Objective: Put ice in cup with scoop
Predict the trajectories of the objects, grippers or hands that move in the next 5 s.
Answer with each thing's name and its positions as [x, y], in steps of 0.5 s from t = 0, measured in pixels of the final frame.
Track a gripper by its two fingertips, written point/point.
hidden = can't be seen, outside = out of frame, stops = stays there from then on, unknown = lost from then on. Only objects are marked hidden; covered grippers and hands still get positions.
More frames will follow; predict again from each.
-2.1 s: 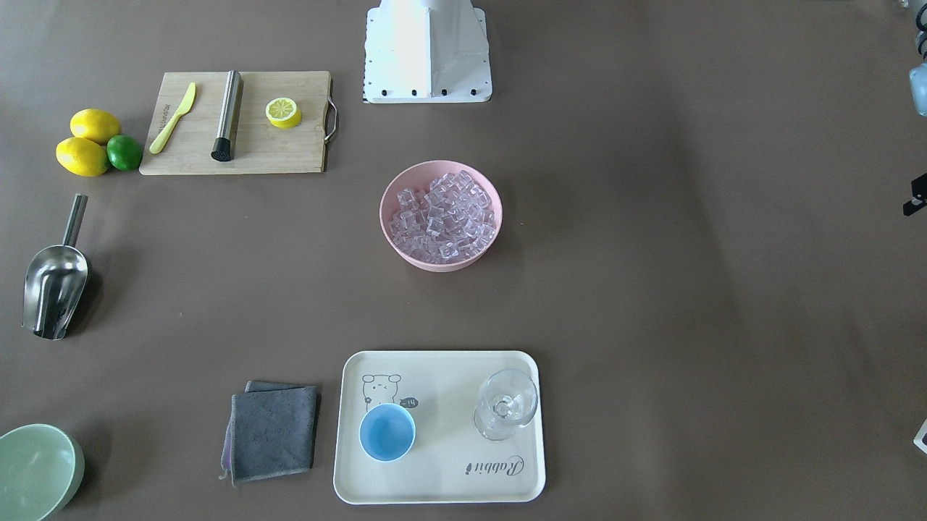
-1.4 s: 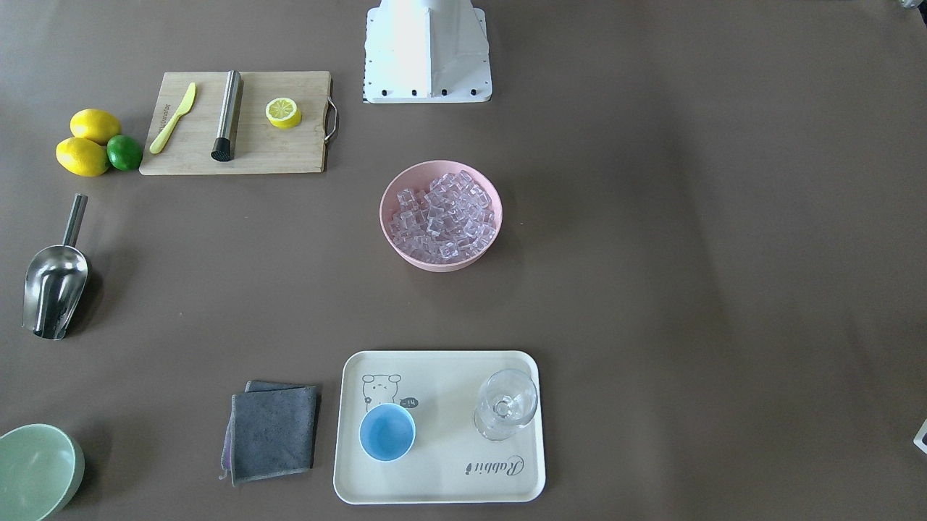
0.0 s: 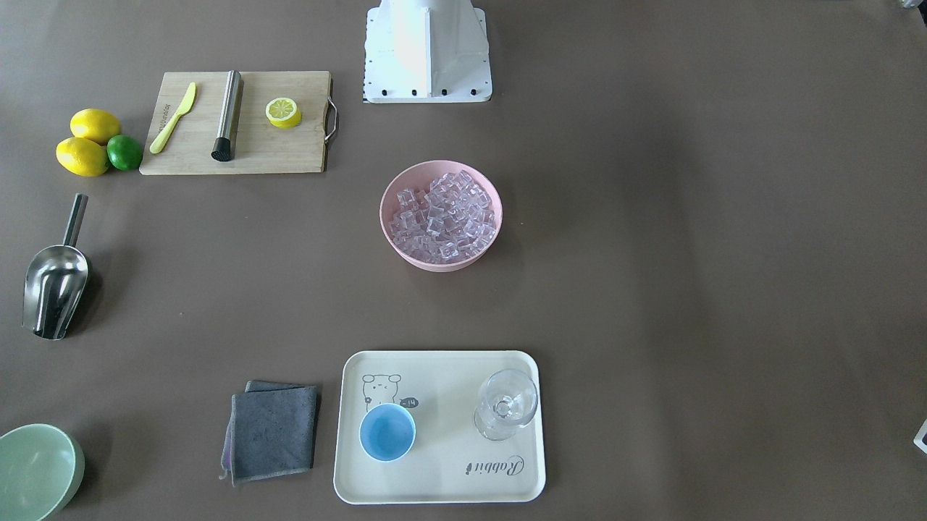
metal ice scoop: [56, 278] [56, 278] [56, 278] [57, 277] [59, 276] [52, 268] [38, 254] [49, 239] [94, 222] [140, 204] [228, 181]
robot's left gripper: outside/[926, 196] [924, 217]/[867, 195] [833, 226]/[783, 193] [722, 230]/[685, 188] [662, 234]/[638, 190] [613, 237]/[598, 192] [586, 244]/[574, 198] [559, 238]/[551, 194] [535, 231]/[529, 188] [520, 235]/[515, 192] [508, 245]/[505, 202]
robot's right gripper: [33, 230]/outside [81, 222]/[32, 218] [86, 221]/[38, 217] [101, 224]/[58, 220] [100, 225]/[79, 223] [103, 206]/[92, 206] [64, 192]/[50, 194] [25, 176]/[10, 180] [23, 155]/[7, 162] [79, 154]/[67, 164] [162, 134]/[154, 145]

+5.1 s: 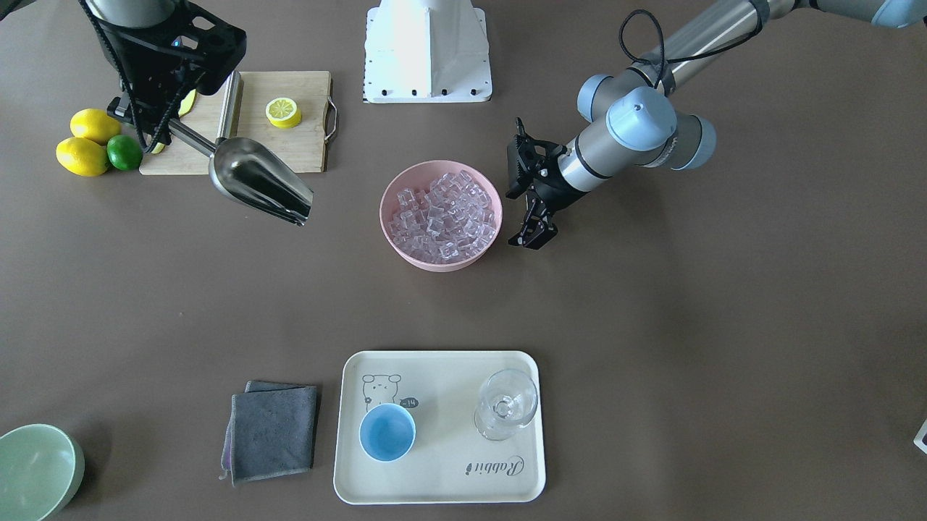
metal ice scoop: [252, 175] [305, 153] [335, 152] [356, 160] [375, 168] [379, 178] [383, 187] [389, 193] [399, 196] [408, 205] [412, 209]
single clear ice cube: [440, 185] [440, 185] [440, 185] [440, 185] [440, 185] [441, 185] [443, 184] [447, 182] [455, 179] [455, 171] [446, 166]
robot's right gripper: [178, 129]/[170, 139] [232, 106]/[228, 117] [290, 103]/[287, 114] [293, 100]/[290, 111] [322, 118]/[320, 129] [327, 137]/[325, 148] [333, 145]/[331, 155] [345, 148]/[342, 158] [343, 153]/[340, 162] [347, 164]/[344, 173] [343, 174]/[340, 183]

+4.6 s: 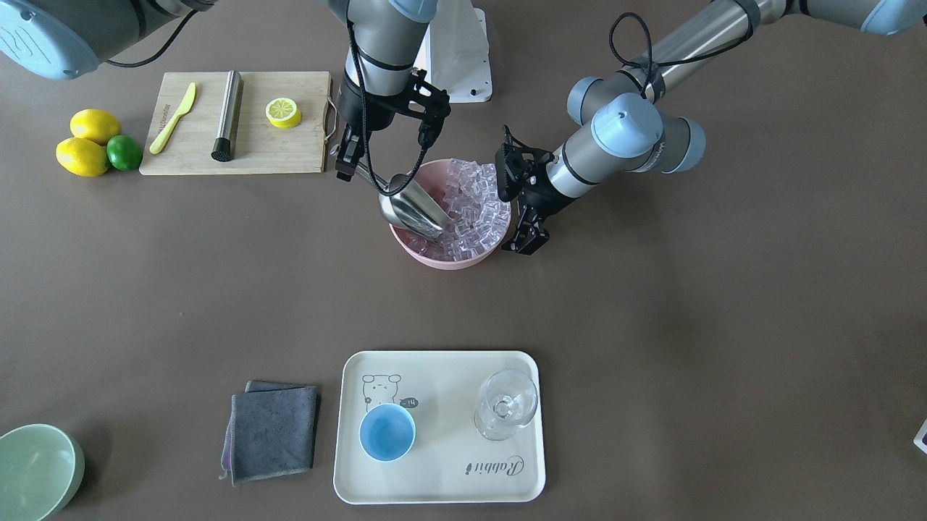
metal ice scoop: [410, 207] [412, 209] [414, 211] [414, 211] [414, 210] [415, 204] [412, 195] [391, 204] [349, 259] [353, 338] [348, 364]
small heap of clear ice cubes: [455, 226] [455, 227] [454, 227] [449, 226] [444, 225] [440, 219] [434, 210] [412, 219] [365, 278] [365, 355] [360, 381]
single clear ice cube: [455, 169] [444, 165] [433, 162] [419, 161] [406, 161] [398, 160] stops
robot's left gripper: [501, 251]/[496, 208] [500, 251]/[496, 207] [500, 251]/[496, 207] [500, 251]/[496, 207] [500, 252]/[496, 208] [501, 252]/[497, 208] [501, 252]/[497, 208] [501, 252]/[497, 208] [502, 252]/[497, 208] [510, 256]/[504, 212] [543, 257]/[535, 212]
robot's right gripper: [347, 167]/[344, 176] [342, 176]/[338, 185] [342, 190]/[338, 198] [347, 195]/[342, 204] [344, 187]/[339, 196] [346, 183]/[341, 192] [345, 171]/[340, 181] [321, 174]/[313, 184] [295, 217]/[284, 225] [306, 272]/[294, 281] [290, 295]/[278, 304]

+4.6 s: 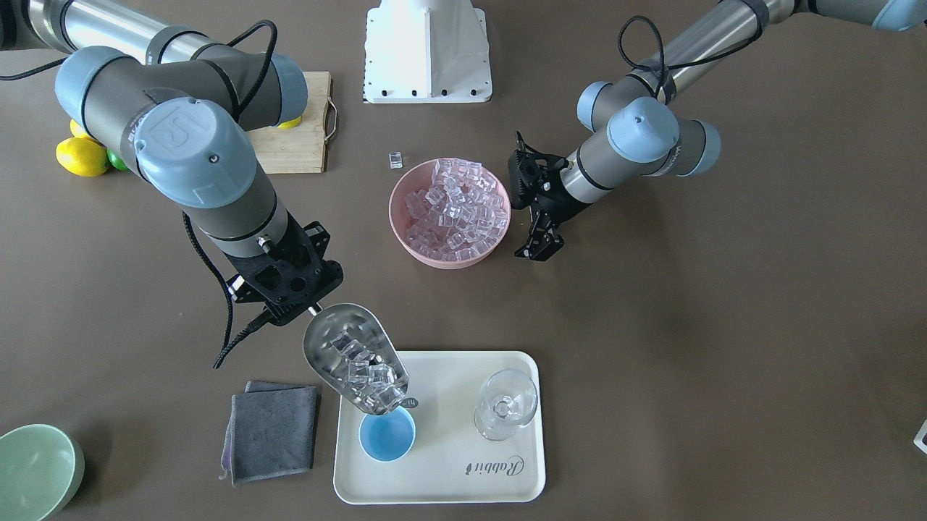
metal ice scoop: [353, 355] [347, 367] [340, 379] [334, 383] [330, 382] [323, 383] [317, 382] [316, 373] [297, 361] [102, 321] [1, 295]
small heap of clear ice cubes: [365, 372] [358, 384] [352, 395] [350, 402] [351, 407] [363, 418] [382, 431] [387, 432] stops
robot's left gripper: [516, 258]/[510, 213] [551, 252]/[542, 207] [590, 228]/[573, 180] [641, 233]/[616, 186] [679, 235]/[641, 194] [847, 241]/[792, 223] outside outside outside outside outside
robot's right gripper: [305, 280]/[293, 289] [285, 295]/[273, 304] [277, 299]/[265, 308] [264, 300]/[252, 311] [259, 296]/[246, 306] [249, 294]/[237, 305] [246, 294]/[233, 305] [248, 287]/[236, 298] [216, 252]/[202, 261] [109, 232]/[93, 237] [4, 215]/outside

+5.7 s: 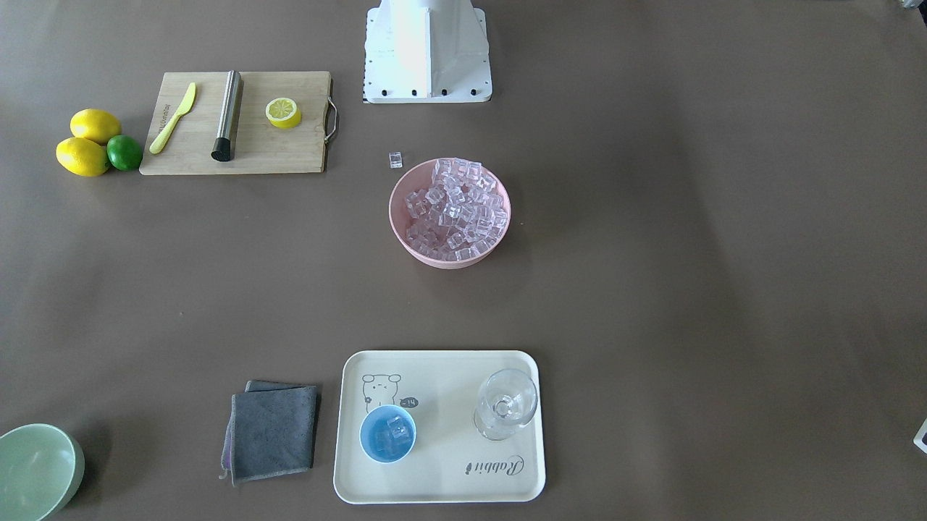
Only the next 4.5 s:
robot's left gripper: outside outside outside outside outside outside/[921, 178] outside/[910, 179] stops
robot's right gripper: outside outside [9, 230]/outside [13, 235]/[1, 235] [22, 237]/outside outside outside outside stops

